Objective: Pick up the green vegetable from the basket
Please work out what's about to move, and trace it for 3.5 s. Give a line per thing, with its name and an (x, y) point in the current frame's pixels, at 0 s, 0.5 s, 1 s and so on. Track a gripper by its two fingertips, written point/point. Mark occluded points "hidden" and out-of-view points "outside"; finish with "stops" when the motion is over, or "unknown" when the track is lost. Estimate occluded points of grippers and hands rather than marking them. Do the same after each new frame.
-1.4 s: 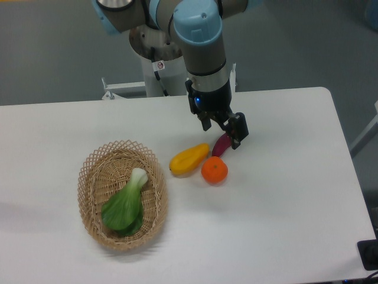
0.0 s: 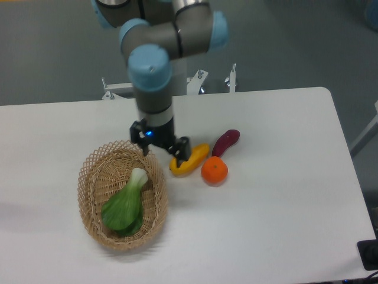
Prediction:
green bok choy: (125, 204) (125, 204) (125, 204) (125, 204) (125, 206) (143, 204) (180, 196) (217, 187)
gripper: (179, 163)/(148, 154) (153, 180)/(125, 168) (148, 184)/(121, 171) (145, 183)/(132, 177) (143, 183)/(134, 179) (156, 185)/(145, 181) (219, 171)/(208, 166) (249, 159)/(238, 154)

